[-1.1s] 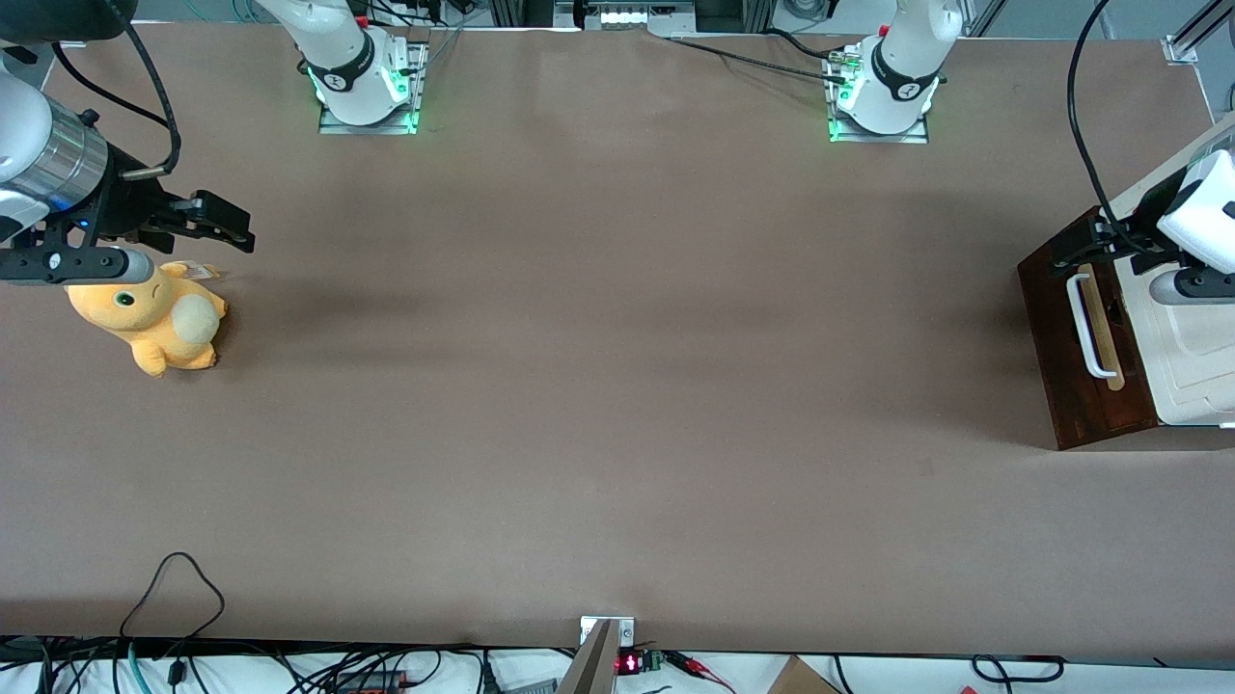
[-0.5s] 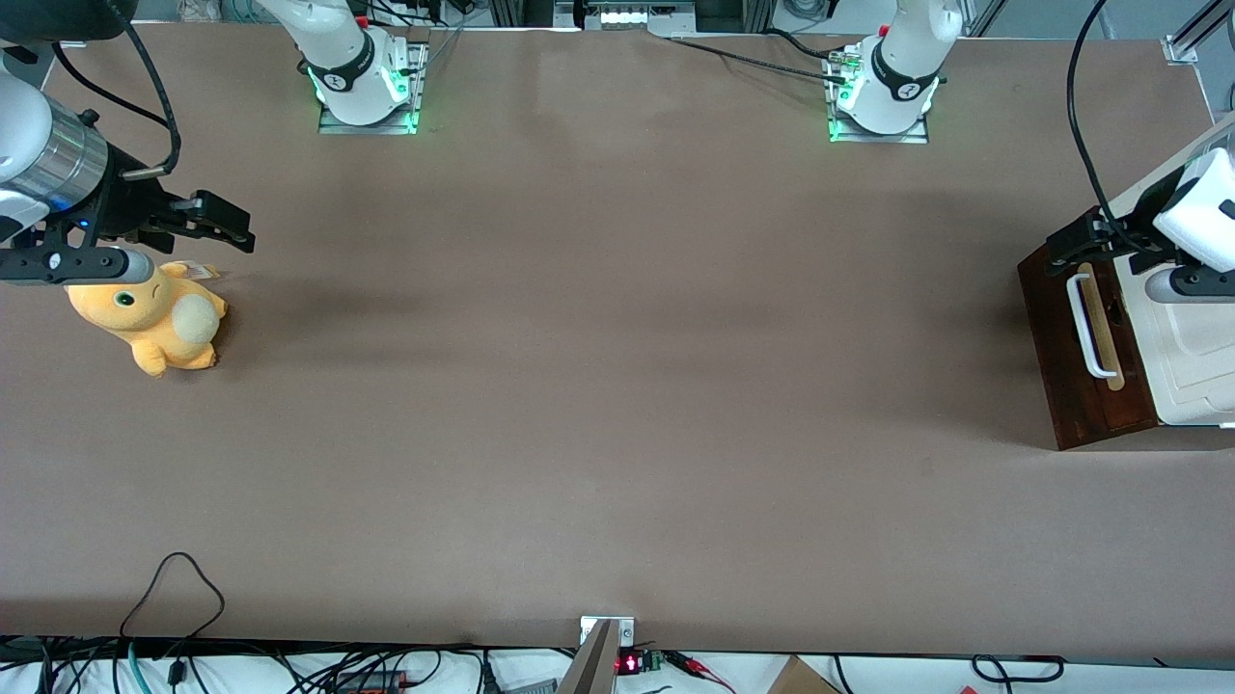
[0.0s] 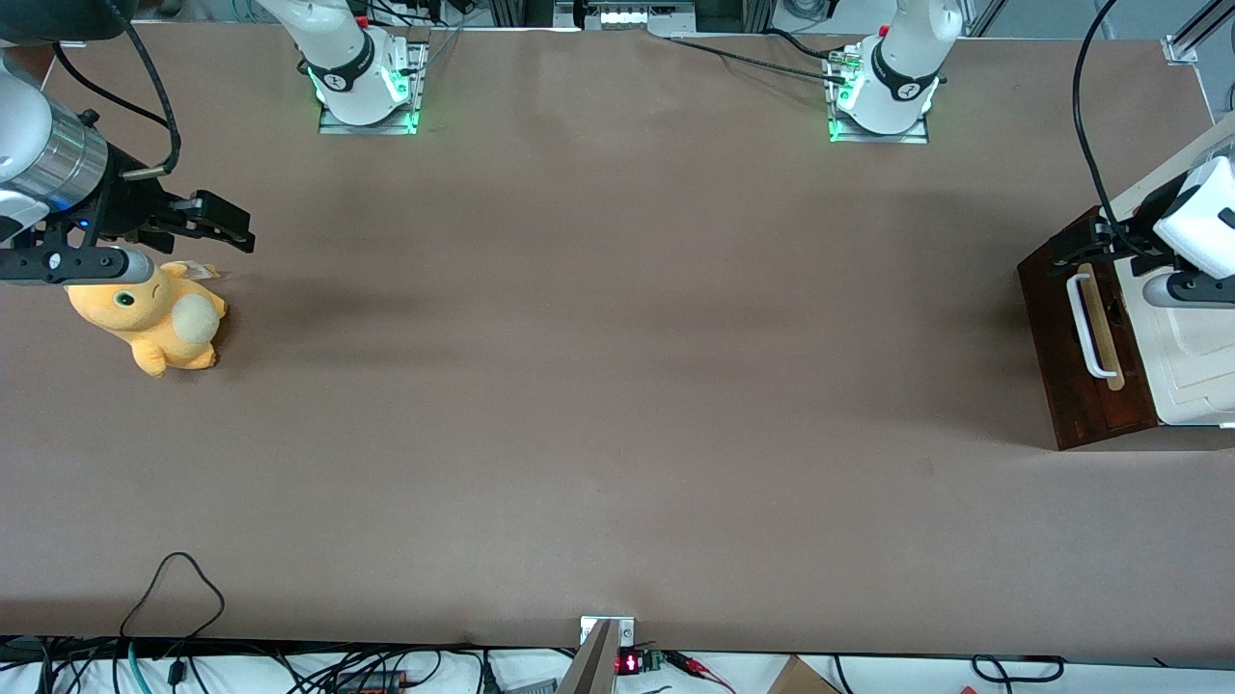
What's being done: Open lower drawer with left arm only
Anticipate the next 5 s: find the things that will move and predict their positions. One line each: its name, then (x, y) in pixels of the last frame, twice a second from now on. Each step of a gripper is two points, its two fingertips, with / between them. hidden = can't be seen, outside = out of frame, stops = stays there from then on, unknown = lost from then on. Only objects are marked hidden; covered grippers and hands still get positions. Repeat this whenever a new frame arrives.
gripper: (1052, 268)/(1131, 269) (1069, 276)/(1157, 276) (1046, 292)/(1129, 284) (1036, 311)/(1099, 299) (1054, 328)/(1106, 319) (1061, 319)/(1106, 309) (1068, 315)/(1105, 306) (1075, 314)/(1103, 307) (1082, 311)/(1100, 306) (1088, 309)/(1097, 307) (1077, 313)/(1086, 310)

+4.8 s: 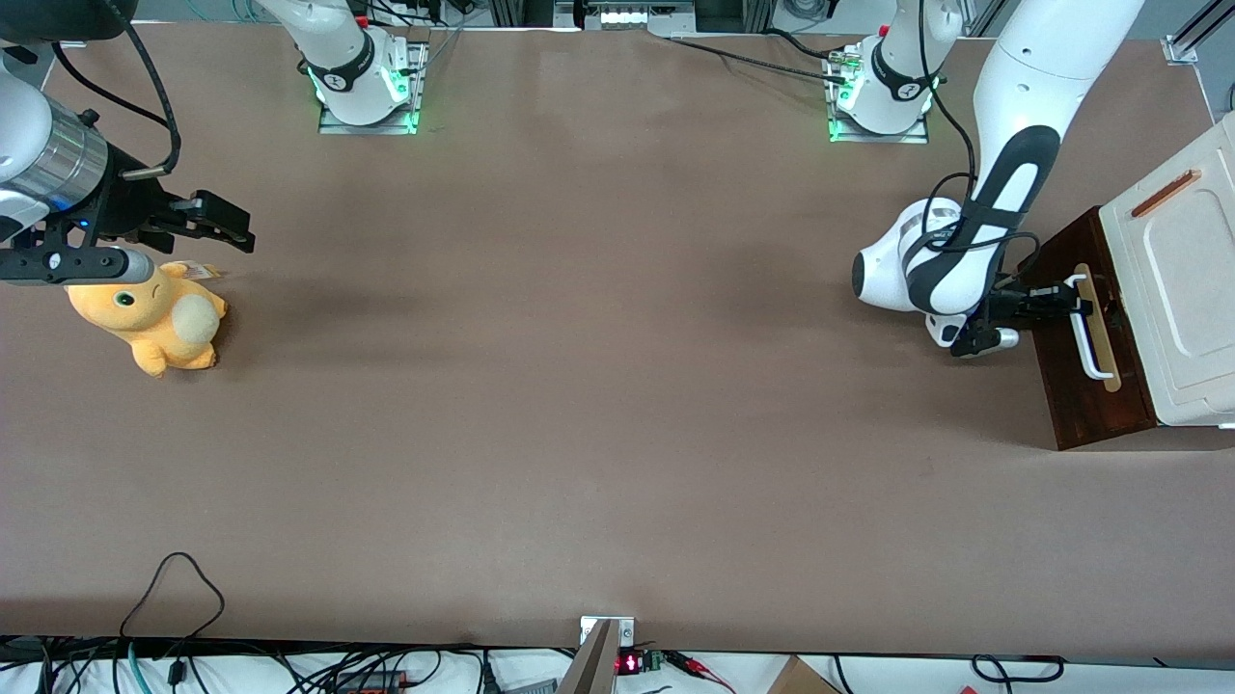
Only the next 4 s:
wooden drawer with white handle: (1142, 328) (1121, 328) (1099, 330) (1088, 330) stops
gripper: (1084, 311)/(1093, 308) (1057, 316)/(1066, 313) (1036, 318)/(1044, 315) (1017, 320)/(1026, 317) (993, 330)/(1010, 324) (936, 326)/(983, 310) (930, 308)/(1004, 298) (968, 272)/(1046, 266) (1016, 247)/(1095, 246)

